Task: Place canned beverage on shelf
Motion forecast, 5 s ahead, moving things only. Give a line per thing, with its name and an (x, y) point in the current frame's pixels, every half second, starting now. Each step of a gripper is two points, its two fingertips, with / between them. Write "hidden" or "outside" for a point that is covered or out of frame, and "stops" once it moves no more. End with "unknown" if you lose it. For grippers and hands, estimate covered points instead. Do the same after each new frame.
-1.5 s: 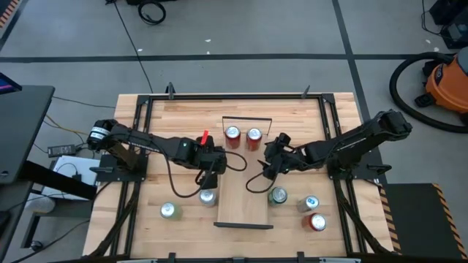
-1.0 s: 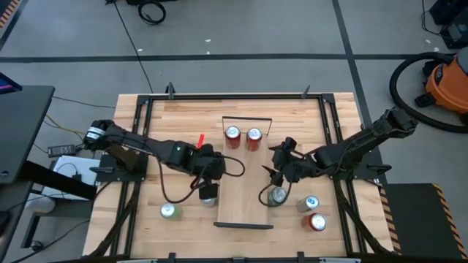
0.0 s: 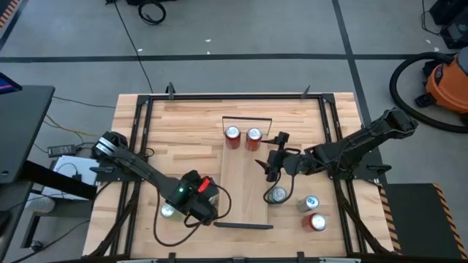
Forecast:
silver beverage can: (208, 198) hidden hidden hidden hidden hidden hidden (233, 160) stops
robot's left gripper: (205, 185)/(214, 203) (204, 184)/(211, 200) (209, 179)/(209, 194) (212, 170)/(207, 184) (219, 160)/(213, 175) (229, 155)/(225, 171) (231, 147)/(231, 162) (231, 147)/(233, 164) (231, 144)/(232, 164) (233, 143)/(232, 162) (235, 141)/(235, 160)
robot's right gripper: (255, 160)/(261, 142) (257, 162)/(262, 144) (257, 171)/(259, 152) (258, 177)/(258, 158) (263, 172)/(266, 153) stops

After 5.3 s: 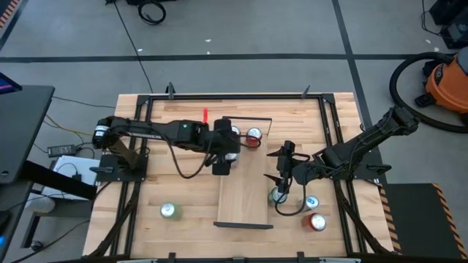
robot's left gripper: (235, 138)/(235, 158) (227, 144)/(229, 163) (226, 142)/(232, 160) (219, 139)/(224, 157) (216, 139)/(219, 157) (219, 147)/(226, 164) (221, 144)/(226, 159) (218, 145)/(221, 155) (221, 147)/(230, 163) (227, 140)/(238, 154) (229, 141)/(238, 157)

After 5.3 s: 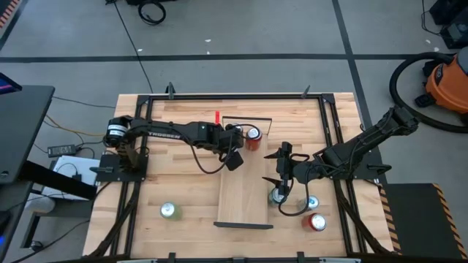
robot's left gripper: (229, 143)/(237, 155) (227, 148)/(232, 162) (230, 151)/(231, 166) (230, 146)/(232, 165) (234, 143)/(236, 163) (226, 141)/(231, 161) (215, 142)/(218, 162) (212, 149)/(214, 168) (223, 145)/(227, 165) (220, 130)/(224, 149) (217, 142)/(220, 162)

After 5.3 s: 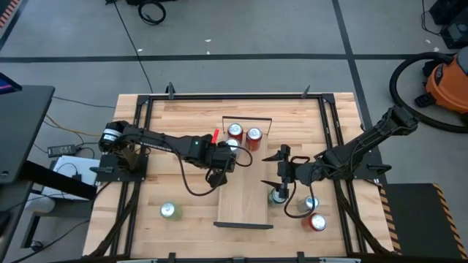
robot's left gripper: (215, 152)/(221, 171) (225, 147)/(233, 165) (228, 140)/(235, 158) (226, 139)/(232, 158) (228, 138)/(237, 156) (229, 137)/(237, 155) (230, 143)/(236, 162) (225, 141)/(233, 159) (224, 141)/(233, 158) (216, 136)/(225, 153) (221, 142)/(231, 158)

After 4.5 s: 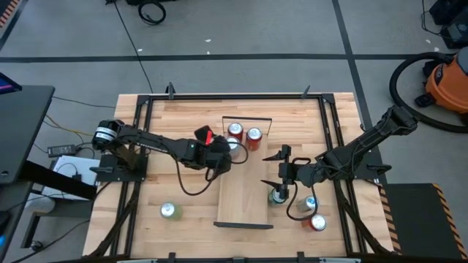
robot's left gripper: (216, 136)/(225, 153) (221, 142)/(231, 158) (227, 137)/(237, 152) (229, 137)/(237, 152) (231, 142)/(236, 156) (231, 142)/(235, 157) (229, 141)/(233, 160) (222, 148)/(225, 169) (193, 196)/(201, 214) (172, 213)/(185, 225) (154, 231)/(169, 237)
robot's right gripper: (261, 180)/(263, 160) (261, 180)/(262, 160) (261, 180)/(262, 160) (261, 180)/(262, 160) (261, 180)/(262, 160) (261, 181)/(262, 160) (261, 181)/(262, 161) (261, 183)/(262, 163) (261, 183)/(261, 163) (260, 186)/(259, 165) (262, 190)/(259, 169)

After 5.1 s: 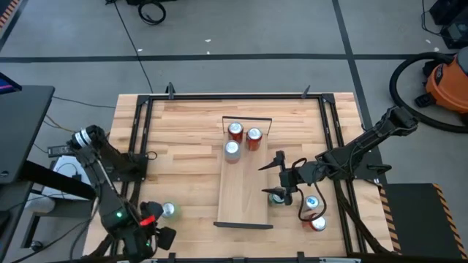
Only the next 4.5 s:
light green beverage can: (171, 211) (171, 211) hidden hidden (186, 197) hidden hidden (201, 183) hidden hidden
robot's left gripper: (153, 232)/(169, 239) (154, 216)/(171, 221) (164, 205)/(180, 210) (171, 193)/(184, 203) (176, 188)/(185, 200) (190, 186)/(193, 201) (196, 179)/(196, 194) (197, 173)/(203, 189) (199, 173)/(208, 191) (198, 173)/(211, 187)

